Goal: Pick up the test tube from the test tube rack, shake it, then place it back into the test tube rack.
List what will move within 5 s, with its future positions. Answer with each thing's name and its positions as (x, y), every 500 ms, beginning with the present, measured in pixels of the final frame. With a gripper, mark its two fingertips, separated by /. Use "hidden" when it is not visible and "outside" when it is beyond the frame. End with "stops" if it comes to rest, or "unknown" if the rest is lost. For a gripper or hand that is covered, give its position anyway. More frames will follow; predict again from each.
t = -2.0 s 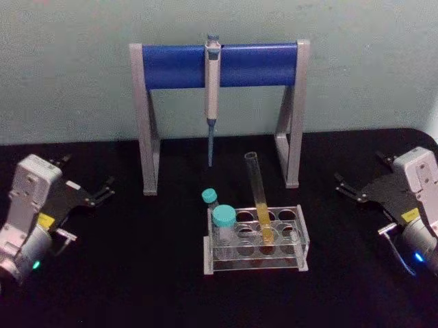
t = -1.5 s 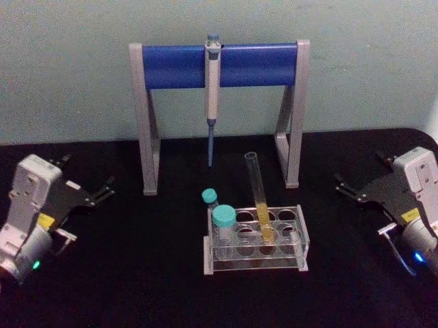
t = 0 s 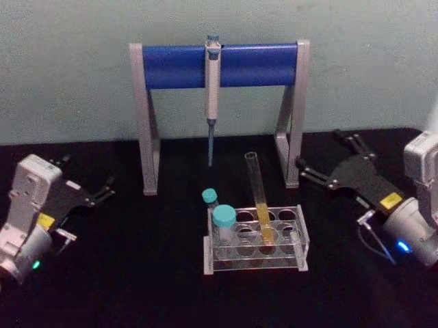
robot's right gripper: (299, 158)/(335, 132) (259, 177)/(289, 148) (246, 187)/(274, 159) (242, 188)/(270, 161) (241, 191)/(268, 163) (241, 191)/(268, 163) (241, 191)/(268, 162) (246, 184)/(262, 168) (252, 180)/(259, 173) stops

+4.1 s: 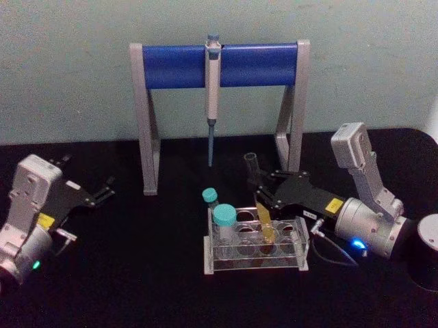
glass test tube with yellow liquid: (260, 200) (259, 197) (258, 195) (264, 178) (283, 154) (283, 151) (272, 155) (275, 169) (307, 174) (302, 158) (296, 141)
robot's right gripper: (252, 180)/(259, 173) (252, 180)/(259, 173) (251, 177)/(257, 170) (260, 158)/(267, 151) (284, 132)/(292, 126) (290, 132)/(298, 126) (270, 138)/(278, 131) (276, 152)/(282, 144) (306, 157)/(312, 148) (319, 134)/(327, 127) (294, 123)/(302, 117)

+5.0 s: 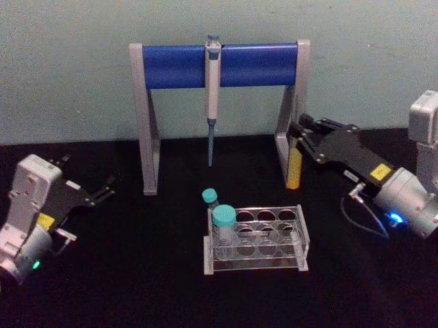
glass test tube with yellow liquid: (296, 141) (282, 159) (277, 167) (286, 159) (296, 150) (295, 153) (278, 172) (312, 174) (313, 156) (292, 152) (278, 167)
robot's right gripper: (294, 123)/(302, 117) (269, 134)/(275, 127) (286, 162)/(290, 153) (329, 153)/(335, 146) (320, 130)/(328, 123) (284, 130)/(292, 123) (280, 153)/(285, 144) (319, 155)/(325, 147) (317, 134)/(324, 127) (278, 131)/(285, 124) (280, 148)/(285, 139)

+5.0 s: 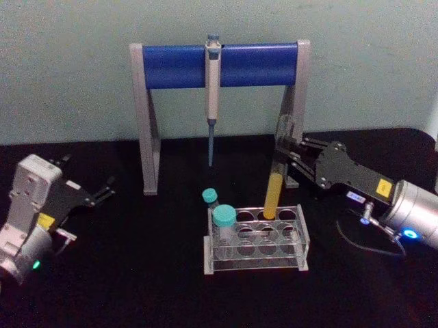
glass test tube with yellow liquid: (278, 167) (275, 169) (272, 172) (270, 174) (267, 176) (266, 181) (265, 186) (264, 192) (263, 197) (263, 200) (263, 201)
robot's right gripper: (280, 148)/(285, 139) (289, 148)/(295, 140) (273, 153)/(279, 145) (268, 155)/(274, 148) (265, 157)/(271, 149) (263, 163)/(269, 156) (262, 169)/(268, 162) (260, 174)/(266, 166) (259, 179)/(265, 172) (259, 182)/(264, 175) (258, 182)/(264, 175)

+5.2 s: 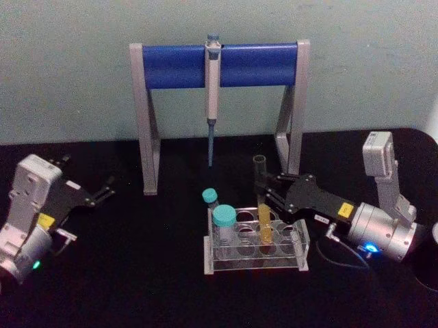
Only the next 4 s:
robot's right gripper: (258, 182)/(264, 175) (255, 185)/(265, 171) (250, 192)/(271, 165) (253, 190)/(275, 159) (295, 148)/(332, 128) (309, 176)/(346, 162) (308, 181)/(344, 167) stops

